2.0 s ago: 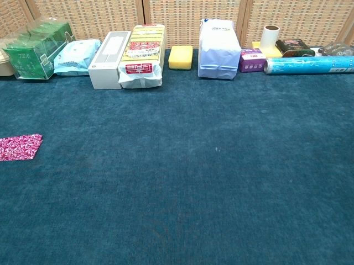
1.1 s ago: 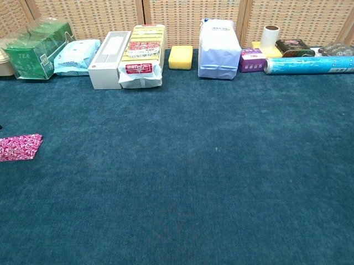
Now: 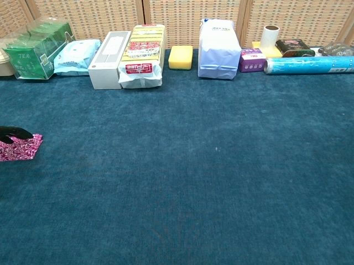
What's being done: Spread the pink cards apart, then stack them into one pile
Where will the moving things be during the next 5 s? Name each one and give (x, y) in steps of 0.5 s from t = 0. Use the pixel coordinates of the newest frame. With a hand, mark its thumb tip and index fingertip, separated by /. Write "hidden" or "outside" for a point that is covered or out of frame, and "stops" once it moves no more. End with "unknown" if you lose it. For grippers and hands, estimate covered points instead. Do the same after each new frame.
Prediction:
pink patterned card: (19, 147) (27, 145) (44, 143) (50, 143) (50, 143) (50, 143) (50, 143) (57, 143) (76, 145) stops
pink patterned card: (19, 147) (25, 145) (43, 144) (49, 144) stops
silver and black robot hand: (0, 192)/(33, 137) (13, 192)/(49, 138) (33, 192)/(68, 137) (48, 191)/(84, 137) (33, 184)/(74, 129) (7, 187)/(57, 129) (0, 196)/(46, 140) (5, 202)/(57, 146) (26, 202)/(77, 146) (50, 203)/(99, 148) (56, 197)/(103, 141)

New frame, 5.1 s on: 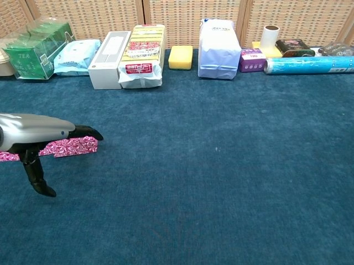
pink patterned card: (76, 145) (78, 146) (90, 152) (106, 161) (114, 170) stops
pink patterned card: (49, 144) (49, 145) (51, 148) (53, 150) (53, 150) (53, 150) (58, 148) (73, 144) (83, 138) stops
silver and black robot hand: (56, 195)/(103, 139) (47, 195)/(92, 142) (57, 207)/(104, 151) (70, 220)/(121, 161) (62, 218)/(115, 158) (27, 204)/(80, 146) (12, 207)/(64, 150) (32, 203)/(79, 147) (47, 192)/(90, 139) (42, 168)/(81, 114) (0, 157)/(20, 105)

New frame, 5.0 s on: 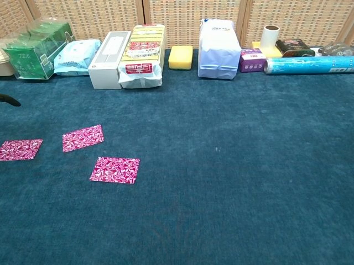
pink patterned card: (19, 150) (19, 150) (19, 150) (19, 150) (19, 151) (20, 149) (61, 147) (102, 153) (116, 166) (115, 170) (113, 170)
silver and black robot hand: (0, 157)/(20, 105) (3, 158)/(21, 123) (10, 161)/(28, 129) (17, 162)/(31, 136) (17, 162)/(28, 140) (16, 160)/(28, 138) (55, 158)/(70, 136) (96, 166)/(110, 142) (113, 179)/(125, 154) (113, 183)/(124, 158) (112, 183)/(122, 157)

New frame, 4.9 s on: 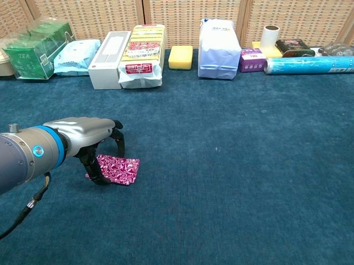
silver and black robot hand: (111, 182)/(122, 157) (111, 180)/(120, 153) (100, 162)/(108, 135) (72, 149)/(76, 124) (74, 149)/(75, 125) (76, 151)/(77, 128) (77, 151)/(77, 129) (76, 150)/(76, 129) (76, 148)/(76, 128) (75, 144)/(76, 123) (73, 140)/(75, 119)

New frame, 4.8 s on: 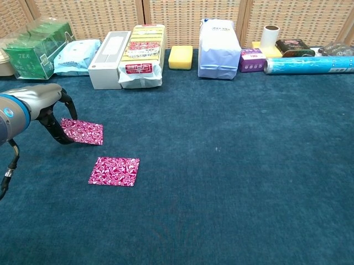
pink patterned card: (81, 132) (80, 131) (86, 128) (103, 131) (107, 149) (111, 165) (113, 168) (113, 171) stops
silver and black robot hand: (74, 141)/(75, 120) (72, 139)/(75, 118) (77, 135)/(81, 114) (89, 140)/(99, 115) (93, 158)/(103, 133) (96, 174)/(107, 149) (100, 178)/(109, 153) (99, 181)/(109, 156) (98, 180)/(109, 152) (80, 172)/(96, 126) (54, 161)/(79, 91)

